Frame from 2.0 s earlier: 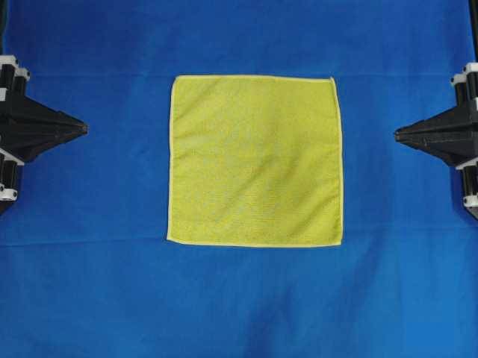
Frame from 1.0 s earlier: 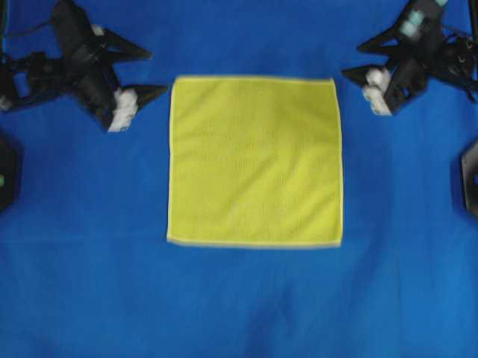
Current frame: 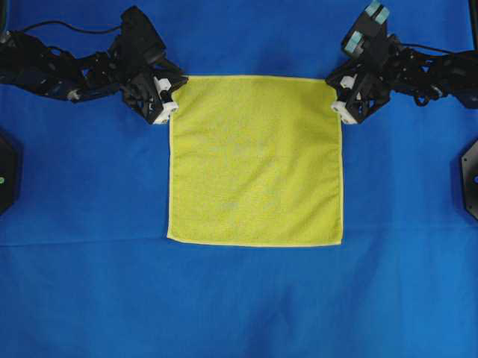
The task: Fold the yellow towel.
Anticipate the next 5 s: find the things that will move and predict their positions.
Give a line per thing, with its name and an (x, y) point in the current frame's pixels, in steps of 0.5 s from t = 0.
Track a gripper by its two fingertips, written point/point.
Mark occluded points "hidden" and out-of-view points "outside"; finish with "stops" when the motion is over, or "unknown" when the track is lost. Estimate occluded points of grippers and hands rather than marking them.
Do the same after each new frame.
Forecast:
yellow towel: (255, 161) (256, 159) (258, 156) (258, 177) (257, 191) (257, 198) (258, 200) stops
robot's left gripper: (182, 73)/(188, 83) (183, 80)/(186, 85) (180, 68)/(183, 75) (183, 129)/(184, 136) (182, 214)/(180, 222) (184, 233)/(182, 241) (183, 210)/(176, 247) (181, 159)/(183, 192) (180, 144)/(185, 175) (178, 145)/(182, 171) (179, 162)/(180, 168)
robot's right gripper: (325, 87)/(335, 74) (327, 81)/(334, 71) (331, 68)/(339, 57) (334, 128)/(339, 115) (338, 206)/(340, 192) (341, 228)/(342, 215) (337, 244)/(340, 200) (330, 187)/(341, 147) (328, 171)/(342, 134) (327, 170)/(338, 142) (329, 171)/(333, 159)

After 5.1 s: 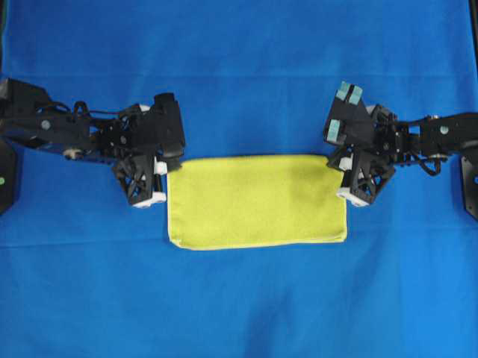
yellow towel: (257, 202) (256, 164) (261, 158) (272, 132) (284, 138) (313, 145) (326, 154) (292, 161) (281, 161) (273, 160) (272, 160)
robot's left gripper: (177, 163)/(178, 169) (170, 148)/(171, 155) (173, 159)/(173, 166) (237, 212)/(236, 219) (283, 221)/(282, 229) (340, 232)/(339, 240) (329, 236)/(329, 243) (257, 238)/(256, 245) (253, 238)/(252, 245) (240, 216)/(233, 262) (199, 192)/(192, 238)
robot's right gripper: (329, 170)/(334, 157) (335, 145)/(340, 131) (337, 127)/(343, 113) (307, 48)/(316, 35) (275, 32)/(283, 19) (329, 48)/(338, 35) (320, 62)/(328, 50) (262, 74)/(269, 62) (261, 75)/(268, 62) (255, 84)/(277, 45) (275, 96)/(295, 51)

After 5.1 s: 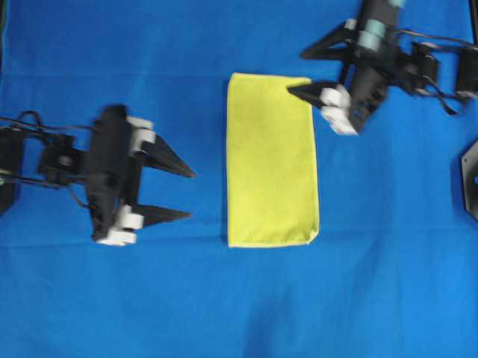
yellow towel: (272, 160) (272, 160) (272, 160) (272, 160) (272, 160) (271, 154) (268, 142) (266, 131) (265, 151) (265, 168) (265, 170)
robot's left gripper: (194, 174)/(188, 222) (154, 112)/(153, 162) (166, 110)/(166, 158) (208, 64)/(220, 103) (233, 64)/(247, 96) (239, 81)/(242, 87) (235, 71)/(237, 78) (232, 48)/(234, 56) (227, 99)/(228, 107) (226, 170)/(226, 178) (229, 183)/(228, 191)
robot's right gripper: (286, 96)/(305, 50) (353, 119)/(364, 68) (344, 121)/(356, 72) (312, 93)/(333, 53) (298, 96)/(319, 63) (300, 86)/(306, 75) (301, 77)/(309, 66) (302, 59)/(310, 47) (307, 97)/(313, 82) (307, 166)/(310, 151) (304, 178)/(306, 163)

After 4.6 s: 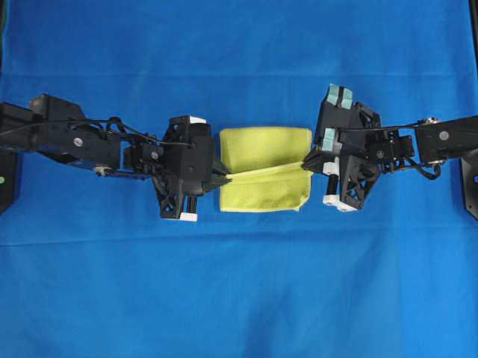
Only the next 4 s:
robot's left gripper: (227, 174)/(226, 183) (229, 183)/(228, 191) (232, 169)/(228, 204) (201, 167)/(194, 205) (123, 144)/(116, 186) (75, 136)/(71, 175) stops
robot's right gripper: (306, 172)/(309, 157) (302, 179)/(305, 164) (297, 196)/(304, 155) (325, 194)/(327, 145) (387, 161)/(389, 110) (402, 163)/(403, 115) stops

